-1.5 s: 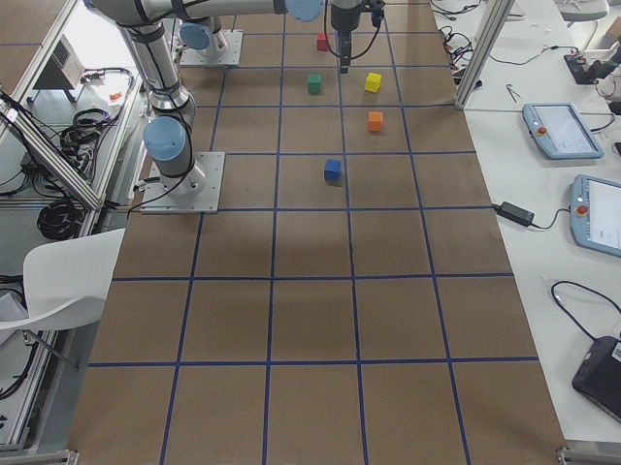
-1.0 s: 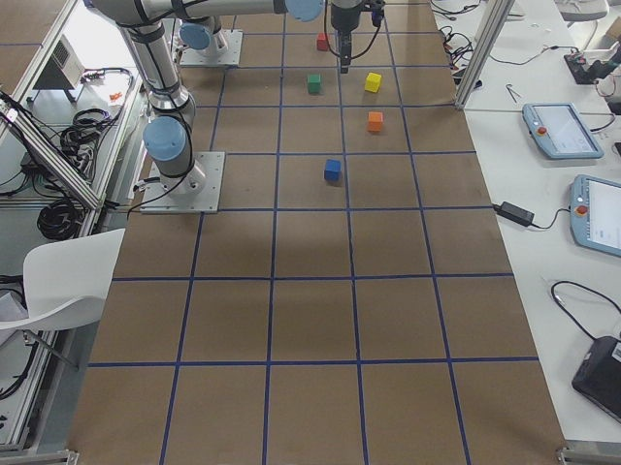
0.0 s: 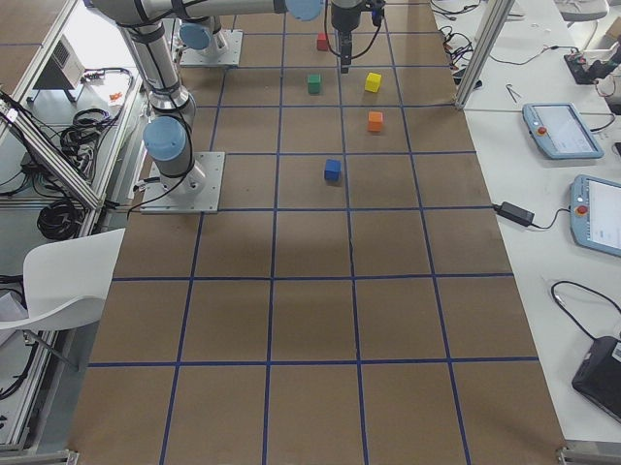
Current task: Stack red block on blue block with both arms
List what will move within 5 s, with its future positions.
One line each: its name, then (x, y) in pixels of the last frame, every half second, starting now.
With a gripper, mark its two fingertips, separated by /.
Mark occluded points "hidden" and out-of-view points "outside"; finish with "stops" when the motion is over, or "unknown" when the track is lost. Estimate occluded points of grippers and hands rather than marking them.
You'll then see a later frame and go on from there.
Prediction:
robot's left gripper: outside outside outside outside outside outside outside (330, 4)/(328, 17) (320, 19)/(318, 32) (318, 24)/(316, 36) (321, 28)/(319, 36)

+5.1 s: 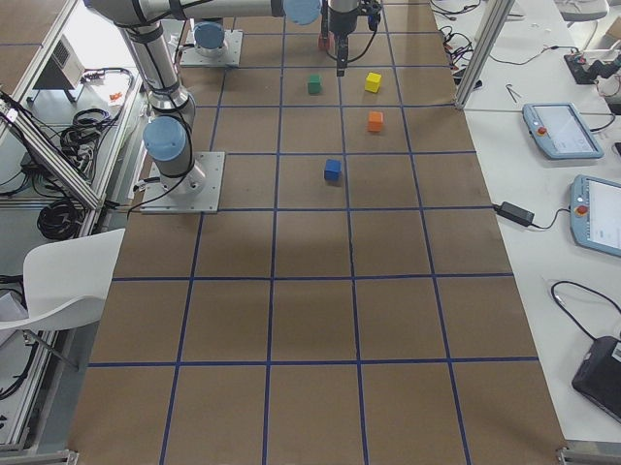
red block: (324, 42) hidden hidden hidden (318, 94) (319, 100) (319, 108) stops
robot's left gripper: (322, 28)/(320, 35) (335, 19)/(334, 27) (335, 37)/(335, 45) (323, 64)/(323, 72) (317, 81)/(317, 89) (319, 92)/(319, 101) (319, 99)/(319, 108) (318, 98)/(318, 109) (323, 78)/(323, 94) (330, 35)/(331, 49) outside/(331, 5)
robot's right gripper: (338, 55)/(340, 75) (339, 54)/(340, 74) (338, 54)/(340, 74) (338, 54)/(339, 75) (338, 54)/(339, 75) (338, 54)/(339, 75) (338, 54)/(339, 75) (338, 54)/(339, 75) (337, 55)/(339, 75) (329, 61)/(330, 81) (319, 70)/(320, 89)

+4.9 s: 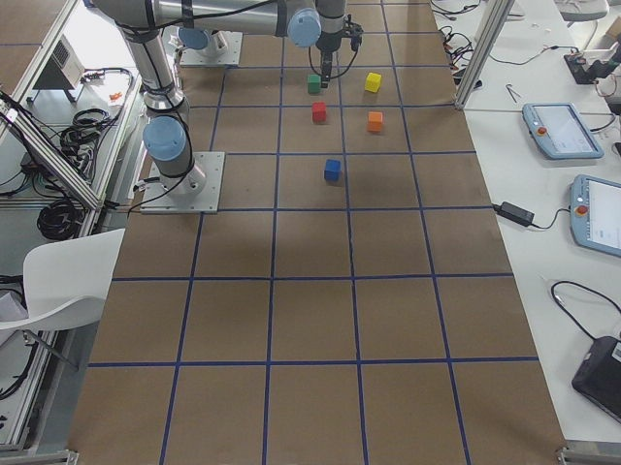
red block: (319, 111) (319, 111) (319, 111) (320, 111) (321, 111) (325, 121) (332, 138) (337, 153) (332, 159) stops
robot's left gripper: outside/(332, 8) outside stops
robot's right gripper: (321, 69)/(321, 87) (315, 80)/(314, 97) (315, 89)/(313, 105) (314, 99)/(312, 114) (313, 105)/(313, 115) (318, 109)/(319, 119) (331, 132)/(331, 142) (333, 148)/(331, 159) (328, 152)/(326, 163) stops

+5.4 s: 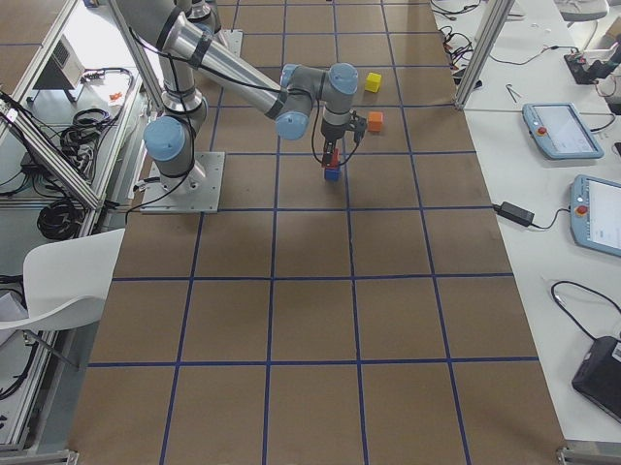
robot's right gripper: (327, 152)/(324, 164) (328, 153)/(326, 164) (328, 153)/(326, 165) (328, 153)/(326, 165) (329, 153)/(327, 165) (331, 154)/(329, 166) (332, 154)/(330, 167) (333, 147)/(330, 167) (332, 112)/(329, 132) (329, 67)/(329, 88) (330, 59)/(330, 79)

